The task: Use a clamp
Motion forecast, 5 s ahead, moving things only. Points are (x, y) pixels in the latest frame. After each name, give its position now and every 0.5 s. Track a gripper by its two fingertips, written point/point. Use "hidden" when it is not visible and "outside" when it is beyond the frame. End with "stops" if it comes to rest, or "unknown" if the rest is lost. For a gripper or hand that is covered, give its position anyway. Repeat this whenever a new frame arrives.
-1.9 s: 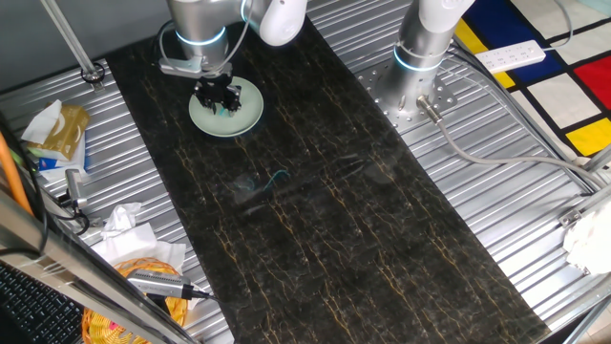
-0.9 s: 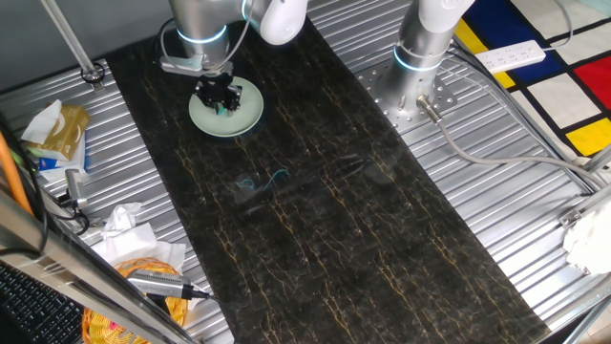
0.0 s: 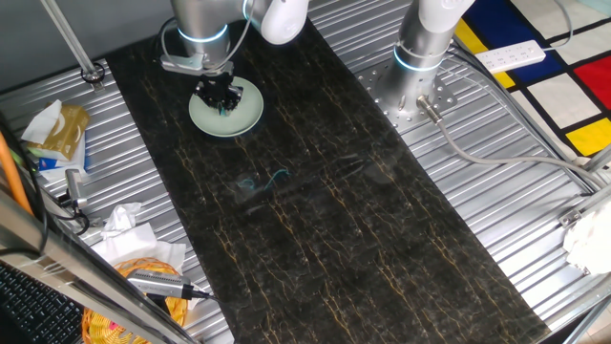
small teal clamp: (223, 110) (223, 108) (222, 104) (222, 97) (224, 97) (220, 98) (213, 98) (206, 101) (203, 106) (201, 111) (199, 115)
gripper: (227, 115)/(221, 115) (226, 113)/(222, 112) (226, 108)/(221, 107) (224, 103)/(220, 102) (225, 104)/(221, 103) (220, 106)/(216, 104) (212, 107)/(208, 104) (207, 109)/(203, 106) (204, 113)/(200, 111) (203, 119)/(199, 117) (200, 123)/(196, 121)

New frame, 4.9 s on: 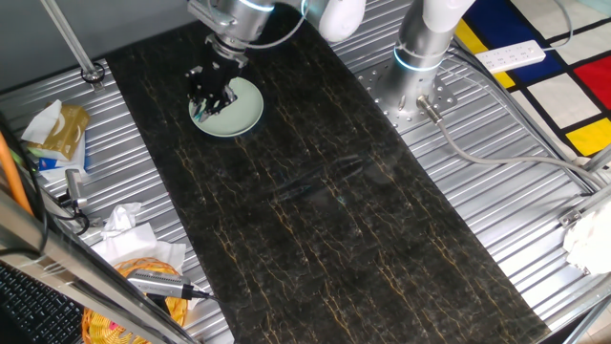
small teal clamp: (200, 114) (196, 118) (196, 116) (197, 117) (196, 121) (196, 122) (193, 121) (181, 115) (189, 120) (202, 126) (197, 123)
gripper: (202, 121)/(198, 118) (197, 125)/(193, 122) (198, 121)/(194, 118) (199, 124)/(195, 121) (199, 126)/(195, 123) (196, 130)/(192, 127) (194, 131)/(190, 128) (188, 120)/(184, 119) (182, 120)/(177, 119) (210, 130)/(205, 131) (201, 128)/(197, 128)

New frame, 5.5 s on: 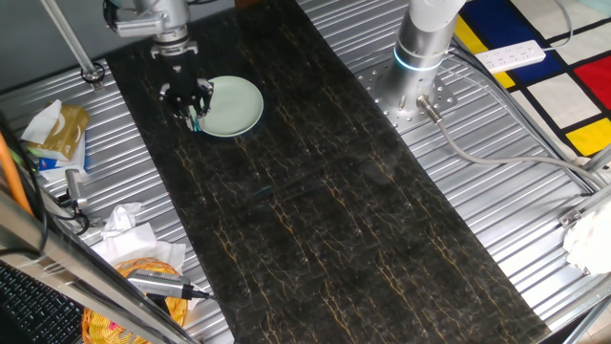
small teal clamp: (196, 124) (195, 124) (196, 123) (198, 121) (200, 117) (201, 116) (202, 114) (207, 111) (212, 108) stops
gripper: (201, 129)/(196, 129) (200, 129)/(195, 130) (201, 128)/(197, 129) (203, 124)/(199, 125) (206, 121)/(201, 122) (207, 120)/(202, 121) (208, 118)/(203, 120) (209, 117)/(205, 119) (215, 111)/(211, 114) stops

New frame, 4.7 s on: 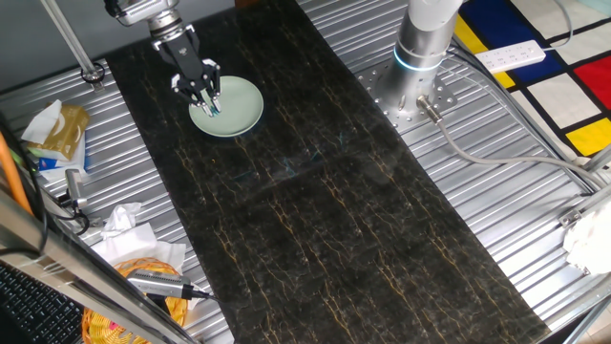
small teal clamp: (214, 109) (216, 109) (219, 110) (221, 111) (221, 114) (221, 115) (221, 115) (223, 114) (224, 114) stops
gripper: (217, 113)/(213, 116) (220, 113)/(216, 115) (223, 112)/(219, 115) (224, 117)/(220, 119) (225, 119)/(221, 121) (225, 118)/(222, 121) (225, 117)/(223, 120) (228, 117)/(225, 120) (227, 116)/(225, 120) (231, 114)/(230, 118) (230, 112)/(229, 116)

